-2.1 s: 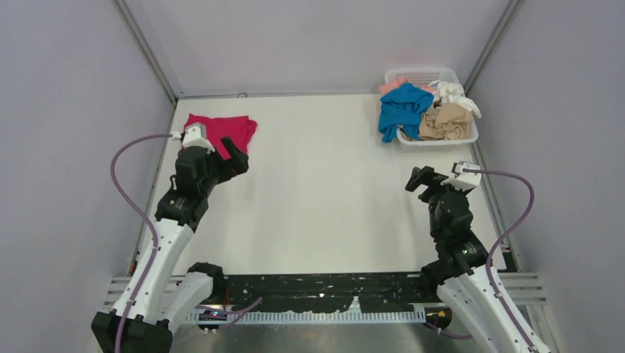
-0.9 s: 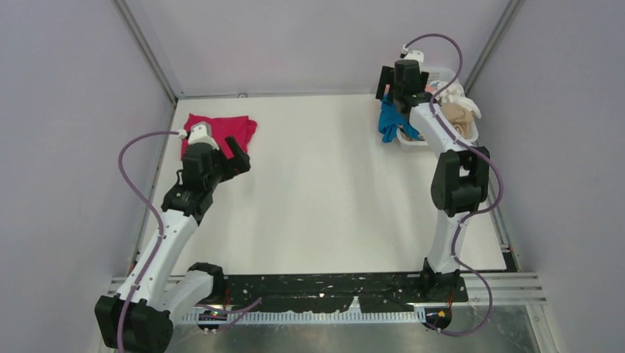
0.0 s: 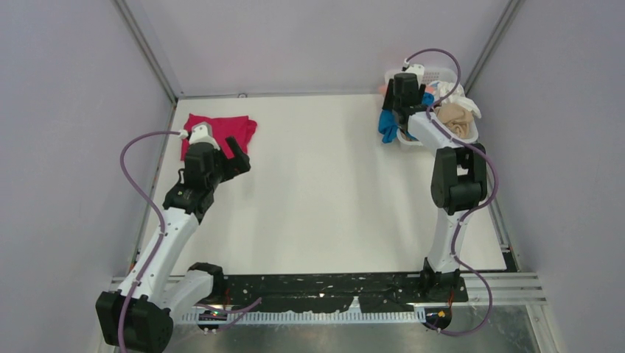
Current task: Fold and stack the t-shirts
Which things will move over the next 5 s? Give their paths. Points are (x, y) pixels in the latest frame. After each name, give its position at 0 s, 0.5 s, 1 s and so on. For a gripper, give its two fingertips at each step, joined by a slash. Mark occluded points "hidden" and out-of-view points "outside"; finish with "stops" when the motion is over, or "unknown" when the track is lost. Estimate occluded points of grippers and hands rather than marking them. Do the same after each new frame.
blue t-shirt: (403, 112) (406, 106) (412, 96) (408, 84) (373, 96) (301, 137) (323, 165) (324, 167) (325, 167) (317, 172) (304, 180)
robot's left gripper: (219, 167)/(246, 157) (219, 167)/(246, 157) (218, 166)/(245, 156) (219, 165)/(246, 155) (219, 167)/(245, 157) (214, 173)/(240, 162) (230, 183)/(256, 172) (253, 176)/(276, 166) (257, 178)/(277, 170) (269, 173)/(269, 173) (242, 197)/(242, 196)
robot's right gripper: (392, 102)/(410, 105) (404, 99)/(407, 99) (438, 35)/(443, 35) outside outside (329, 65)/(332, 63) (387, 153)/(415, 156) (350, 165)/(373, 157) (358, 161)/(383, 155) (365, 161)/(392, 156) (357, 161)/(383, 155)

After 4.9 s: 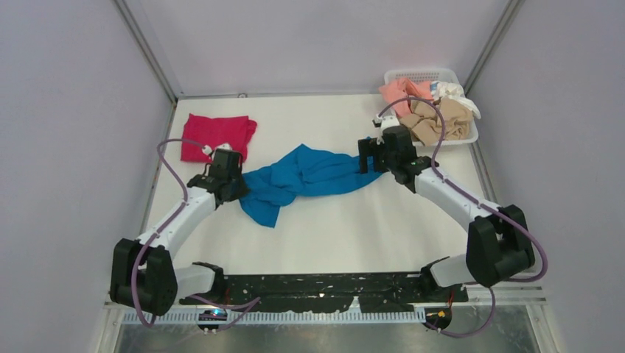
blue t-shirt: (304, 179) (304, 180) (306, 180) (303, 171) (299, 151) (314, 188) (330, 217) (295, 201) (278, 193) (279, 194) (297, 191)
robot's left gripper: (243, 192)/(244, 191) (242, 196)/(242, 196) (242, 196)/(243, 196) (238, 186)/(238, 185) (192, 139)/(193, 139) (139, 182)/(140, 183) (187, 113)/(188, 113) (229, 160)/(257, 156) (225, 154)/(253, 146) (199, 182)/(224, 163) (208, 183)/(232, 165)
robot's right gripper: (360, 163)/(386, 158) (295, 170)/(316, 155) (303, 181)/(310, 177) (328, 154)/(329, 154) (426, 84)/(428, 84) (544, 99)/(546, 98) (469, 84)/(471, 84) (371, 141)/(394, 134) (329, 144)/(354, 135) (270, 224)/(287, 212) (318, 198)/(338, 195)

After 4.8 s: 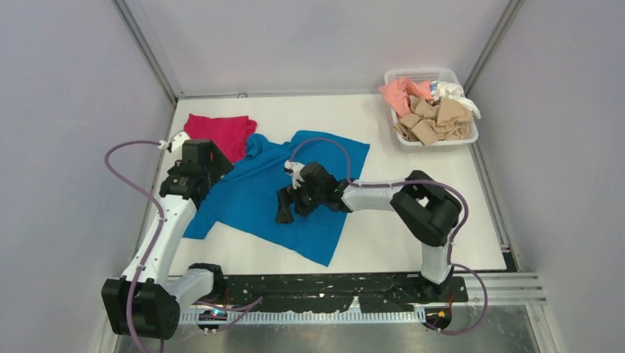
blue t-shirt: (280, 195) (325, 183) (328, 181) (328, 181) (328, 181) (328, 181) (328, 180) (329, 178) (329, 177) (329, 176) (330, 168)
robot's left gripper: (200, 183)/(224, 164) (234, 190)/(258, 175) (271, 219)/(296, 213) (258, 252)/(286, 249) (266, 264)/(288, 265) (277, 265)/(290, 266) (285, 260)/(285, 260) (281, 247)/(282, 247) (282, 245)/(283, 246) (281, 242)/(282, 242) (265, 196)/(266, 196)
robot's right gripper: (278, 220)/(296, 210) (356, 176)/(378, 180) (369, 180)/(394, 181) (395, 208)/(420, 217) (401, 208)/(425, 220) (397, 211)/(420, 224) (394, 212)/(419, 224) (398, 225)/(417, 235) (397, 222)/(410, 227) (397, 221)/(398, 222) (406, 182)/(407, 183)

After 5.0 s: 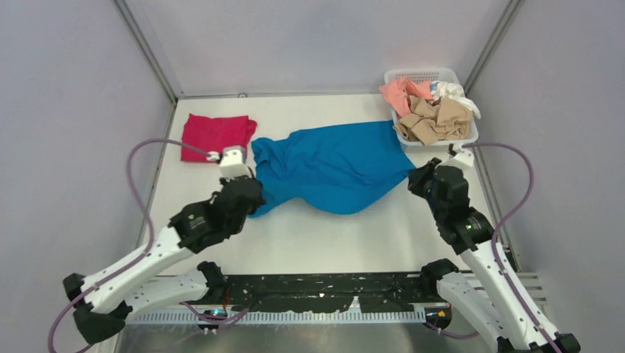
blue t-shirt: (330, 167) (335, 158) (334, 177) (332, 196) (334, 209) (332, 206) (332, 204) (332, 205) (332, 208) (333, 211) (332, 215)
robot's left gripper: (258, 183)/(259, 182) (173, 135)/(174, 135) (79, 107)/(81, 107) (153, 82)/(155, 82) (241, 119)/(242, 119) (263, 110)/(264, 110) (266, 108)/(267, 108) (264, 126)/(264, 126) (263, 155)/(264, 155) (259, 167)/(260, 167) (257, 186)/(258, 186)
robot's right gripper: (411, 172)/(412, 172) (474, 112)/(475, 112) (512, 110)/(514, 110) (505, 115)/(506, 115) (425, 138)/(426, 139) (410, 137)/(411, 137) (415, 123)/(416, 123) (417, 124)/(418, 124) (418, 137)/(419, 138) (422, 139)/(424, 139) (426, 143)/(427, 143)

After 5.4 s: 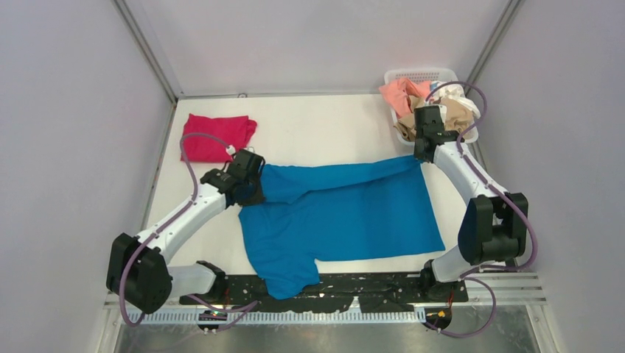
robot's left gripper: (258, 201)/(259, 200) (263, 209)/(263, 209) (246, 214)/(274, 210) (271, 179)/(296, 173) (263, 185)/(287, 176) (265, 173)/(288, 164) (263, 167)/(286, 157) (259, 158)/(283, 148) (257, 178)/(282, 169) stops
robot's right gripper: (427, 156)/(429, 156) (425, 167)/(429, 167) (415, 165)/(444, 169) (372, 163)/(394, 168) (374, 162)/(397, 169) (378, 157)/(400, 167) (379, 150)/(401, 162) (380, 154)/(402, 164) (386, 159)/(410, 167) (375, 152)/(393, 162) (375, 150)/(388, 164)

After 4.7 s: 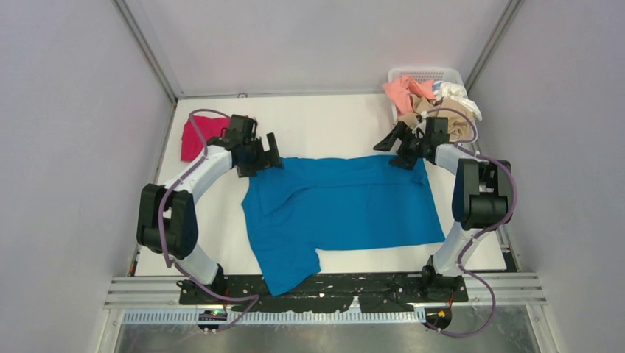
robot's left gripper: (258, 174)/(283, 166) (257, 174)/(282, 166) (259, 187)/(284, 180) (264, 235)/(291, 240) (263, 284)/(285, 290) (271, 289)/(282, 292) (283, 276)/(284, 276) (287, 261)/(288, 262) (285, 257)/(285, 257) (283, 255)/(284, 255) (281, 248)/(281, 248)
robot's right gripper: (374, 148)/(389, 161) (378, 150)/(391, 164) (393, 163)/(407, 178) (404, 179)/(428, 191) (406, 192)/(430, 205) (413, 193)/(438, 207) (406, 215)/(431, 231) (418, 224)/(435, 243) (424, 229)/(432, 239) (427, 236)/(428, 237) (427, 226)/(428, 226)

